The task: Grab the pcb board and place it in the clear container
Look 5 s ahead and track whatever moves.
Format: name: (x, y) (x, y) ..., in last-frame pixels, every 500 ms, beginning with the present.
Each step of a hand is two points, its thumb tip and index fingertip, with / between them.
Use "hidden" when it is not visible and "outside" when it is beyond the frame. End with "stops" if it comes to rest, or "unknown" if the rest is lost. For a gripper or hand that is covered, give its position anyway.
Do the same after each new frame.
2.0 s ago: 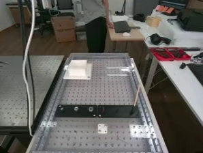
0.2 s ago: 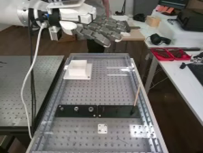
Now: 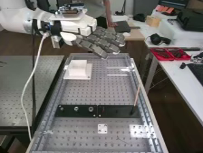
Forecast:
five-fingered robot hand: (105, 39)/(123, 39) (101, 62)/(116, 66) (98, 77)/(108, 89) (100, 86)/(104, 101) (102, 92)/(104, 104) (104, 98)/(104, 108) (104, 98)/(104, 107) (105, 98)/(103, 108) (105, 99)/(103, 108) (104, 101)/(102, 109) (104, 102)/(103, 111)
human hand, gloved on the left: outside (106, 4)/(109, 5) (107, 8)/(109, 11) (108, 11)/(110, 14) (109, 14)/(110, 17) (110, 16)/(111, 19) (111, 15)/(111, 18) (111, 16)/(111, 19) (111, 17)/(111, 20) (111, 18)/(111, 21) (111, 18)/(111, 21)

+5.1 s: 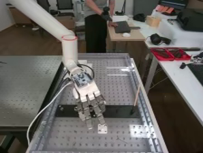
five-fingered robot hand: (105, 103)/(103, 111) (104, 106)/(104, 113) (105, 107)/(104, 113) (105, 108)/(105, 113) (105, 108)/(104, 113) (106, 107)/(104, 112) (106, 107)/(104, 111) (107, 102)/(106, 105) (109, 86)/(109, 88) (111, 69)/(113, 71) (116, 61)/(119, 62)
human hand, gloved on the left: (111, 18)/(111, 21) (111, 19)/(111, 22) (112, 19)/(112, 22) (112, 20)/(112, 22) (112, 20)/(112, 22) (112, 20)/(112, 22) (112, 19)/(113, 21) (113, 17)/(113, 19) (112, 12)/(113, 13) (112, 6)/(114, 7) (112, 4)/(114, 5)

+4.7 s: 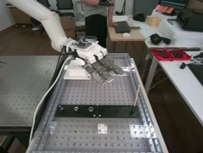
five-fingered robot hand: (112, 63)/(114, 64) (118, 60)/(123, 61) (124, 58)/(130, 59) (126, 62)/(132, 63) (124, 65)/(132, 66) (123, 63)/(133, 66) (109, 53)/(121, 55) (93, 42)/(107, 42) (93, 41)/(107, 40) stops
human hand, gloved on the left: (112, 4)/(114, 5) (112, 4)/(115, 5) (113, 5)/(115, 7) (113, 10)/(116, 11) (113, 11)/(116, 12) (111, 6)/(114, 8) outside outside outside outside outside
human hand, bare on the right: (109, 26)/(115, 26) (109, 26)/(115, 26) (109, 26)/(115, 26) (109, 26)/(115, 26) (109, 26)/(115, 26) (109, 26)/(115, 26) (112, 27)/(118, 27) (114, 28)/(121, 27) (111, 27)/(116, 27) (109, 27)/(112, 28) (107, 27)/(111, 28)

